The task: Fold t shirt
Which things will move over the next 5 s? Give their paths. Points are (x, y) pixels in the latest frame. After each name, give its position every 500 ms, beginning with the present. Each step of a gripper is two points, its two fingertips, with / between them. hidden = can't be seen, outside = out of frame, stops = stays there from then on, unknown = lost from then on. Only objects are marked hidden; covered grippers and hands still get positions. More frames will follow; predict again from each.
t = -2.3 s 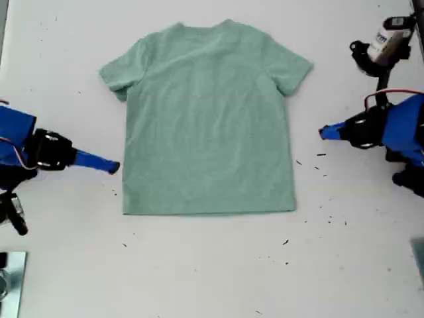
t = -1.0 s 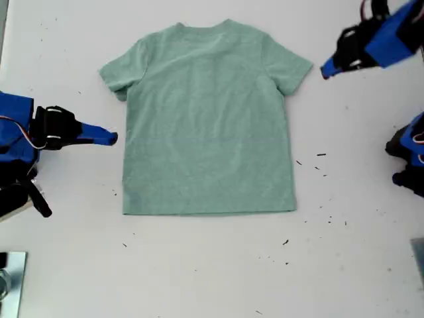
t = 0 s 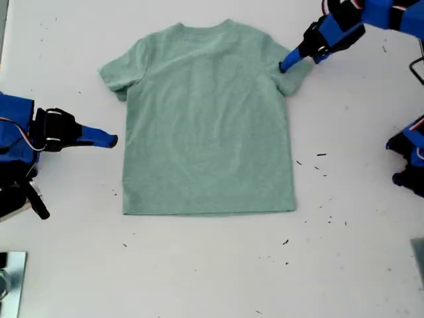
green t-shirt: (207, 118) (213, 116) (219, 114) (211, 120) (208, 119) (208, 119) (208, 119) (208, 119) (208, 119) (199, 117) (203, 118)
robot's left gripper: (110, 146)/(110, 146) (109, 148)/(109, 148) (109, 148)/(109, 148) (109, 148)/(109, 148) (109, 148)/(109, 148) (109, 148)/(109, 148) (98, 108)/(98, 108) (102, 41)/(128, 41) (106, 67)/(129, 68) (113, 37)/(114, 37) (150, 40)/(150, 40)
robot's right gripper: (317, 47)/(291, 52) (309, 47)/(308, 48) (287, 27)/(286, 27) (223, 67)/(219, 68) (258, 43)/(240, 47) (342, 128)/(340, 128) (340, 127)/(337, 127) (337, 125)/(335, 125) stops

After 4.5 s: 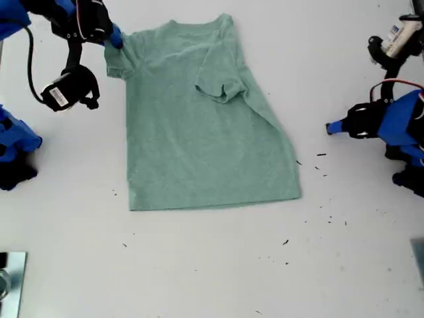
green t-shirt: (198, 117) (203, 119) (212, 127) (211, 127) (210, 127) (210, 127) (210, 127) (221, 126) (231, 127) (223, 126) (215, 126)
robot's left gripper: (113, 36)/(114, 36) (158, 43)/(159, 43) (203, 74)/(223, 80) (129, 54)/(130, 54) (105, 147)/(106, 147) (109, 145)/(109, 145) stops
robot's right gripper: (335, 125)/(333, 125) (335, 126)/(333, 126) (335, 126)/(333, 126) (335, 126)/(333, 126) (334, 130)/(332, 130) (317, 125)/(292, 136) (299, 141)/(280, 150) (297, 141)/(296, 141) (291, 132)/(290, 132) (238, 153)/(237, 154) (230, 156)/(212, 164)

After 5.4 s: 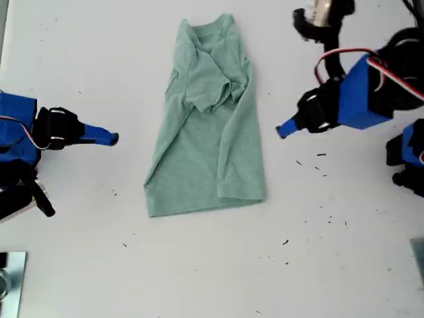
green t-shirt: (208, 125) (208, 125) (208, 125) (208, 125) (200, 124) (196, 121) (200, 117) (207, 112) (203, 111) stops
robot's left gripper: (109, 145)/(109, 145) (107, 148)/(107, 148) (110, 168)/(112, 169) (131, 172)/(154, 181) (142, 171)/(143, 171) (134, 154)/(134, 154) (180, 154)/(180, 154) (197, 165)/(216, 170) (123, 133)/(129, 133) (102, 163)/(103, 163) (129, 156)/(129, 156)
robot's right gripper: (291, 123)/(279, 127) (331, 137)/(328, 138) (330, 135)/(328, 136) (330, 135)/(327, 136) (329, 135)/(327, 136) (329, 135)/(327, 136) (329, 135)/(327, 136) (329, 136)/(327, 136) (329, 136)/(327, 136) (329, 136)/(327, 137) (297, 138)/(295, 139)

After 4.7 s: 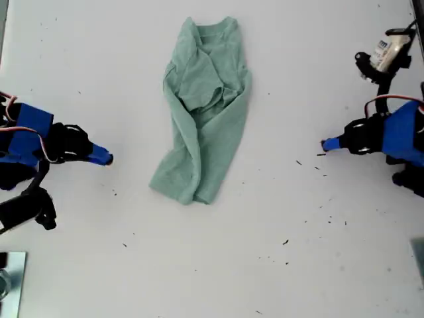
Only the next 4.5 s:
green t-shirt: (203, 111) (203, 111) (203, 111) (205, 111) (197, 148) (191, 142) (192, 99) (186, 67) stops
robot's left gripper: (102, 160)/(102, 160) (145, 155)/(157, 161) (149, 157)/(168, 168) (163, 176)/(168, 179) (171, 228)/(171, 229) (186, 206)/(186, 207) (175, 86)/(175, 86) (119, 1)/outside (102, 47)/(106, 43) (110, 135)/(110, 135)
robot's right gripper: (330, 140)/(328, 140) (254, 148)/(240, 154) (223, 168)/(197, 181) (229, 177)/(212, 184) (236, 202)/(234, 204) (219, 160)/(217, 161) (215, 76)/(213, 76) (236, 14)/(221, 14) (328, 50)/(323, 49) (332, 122)/(330, 122)

